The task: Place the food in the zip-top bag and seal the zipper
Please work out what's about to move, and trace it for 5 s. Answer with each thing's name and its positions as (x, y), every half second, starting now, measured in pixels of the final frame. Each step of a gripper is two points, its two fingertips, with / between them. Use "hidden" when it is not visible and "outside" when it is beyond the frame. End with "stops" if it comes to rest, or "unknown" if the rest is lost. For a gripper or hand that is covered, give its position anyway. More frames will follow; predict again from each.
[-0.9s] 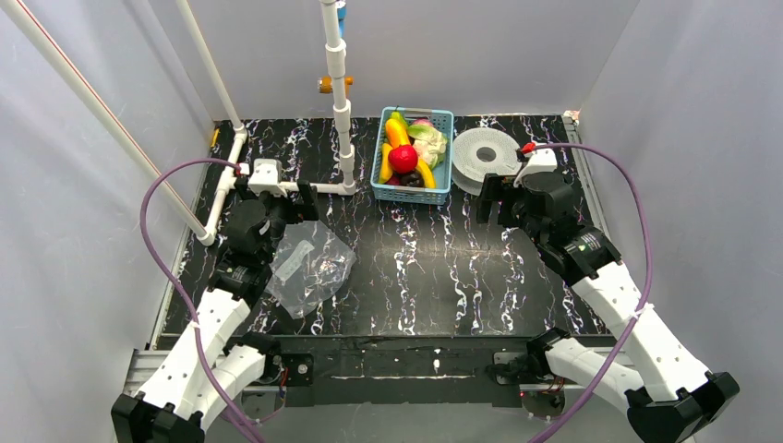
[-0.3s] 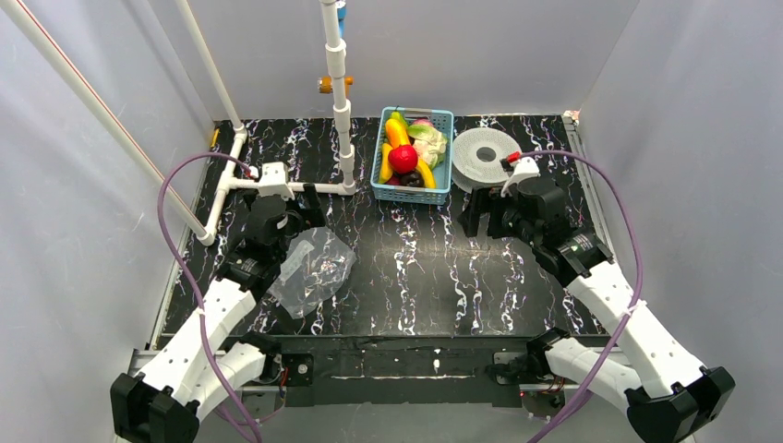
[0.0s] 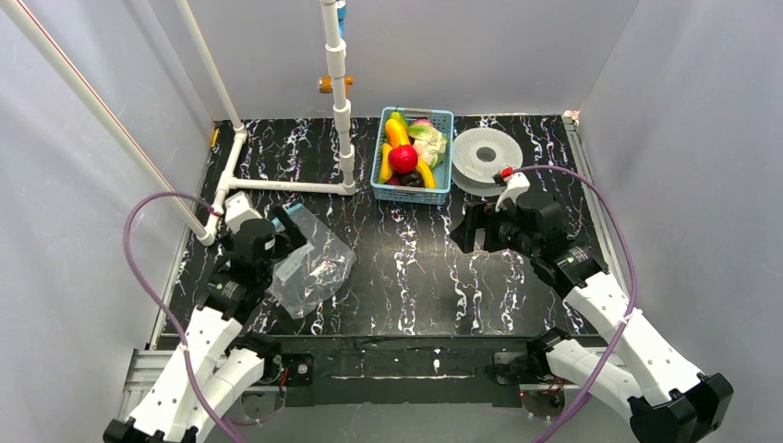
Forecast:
clear zip-top bag with blue zipper: (301, 259) (301, 259) (337, 269) (356, 274) (356, 274) (367, 269) (380, 265) stops
robot's left gripper: (262, 243)/(296, 227) (296, 277)/(322, 259) (381, 275)/(411, 266) (316, 254)/(354, 253) (295, 230)/(332, 229) (319, 217)/(352, 222) (338, 237)/(365, 237) (336, 236)/(359, 229) (330, 239)/(355, 232) (343, 238)/(360, 234) (347, 244)/(358, 241)
robot's right gripper: (452, 232)/(483, 226) (444, 232)/(473, 225) (439, 245)/(468, 240) (406, 275)/(436, 275) (412, 273)/(417, 272) (430, 255)/(430, 255) (436, 261)/(436, 261) stops

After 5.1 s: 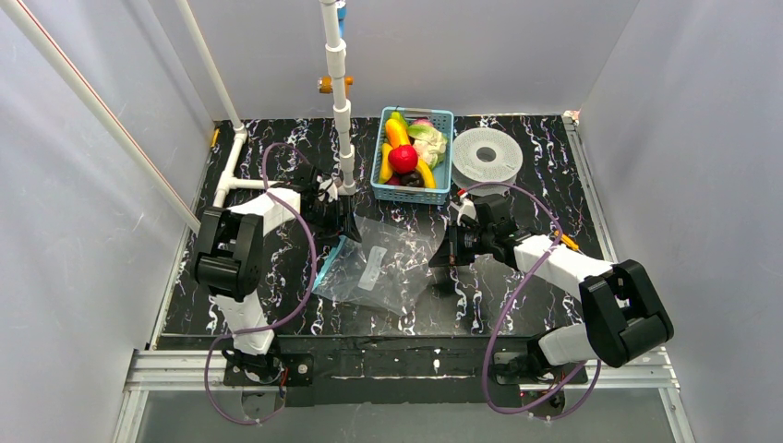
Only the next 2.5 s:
clear zip-top bag with blue zipper: (377, 264) (374, 249) (343, 259) (337, 267) (338, 271) (339, 274)
robot's left gripper: (346, 244)/(360, 241) (338, 227)/(338, 227) (318, 258)/(318, 258) (314, 256)/(314, 256) (313, 262)/(313, 262) (313, 263)/(313, 263)
robot's right gripper: (430, 263)/(430, 263) (435, 250)/(436, 250) (424, 228)/(458, 214) (321, 277)/(349, 249) (306, 294)/(332, 268) (305, 293)/(330, 266)

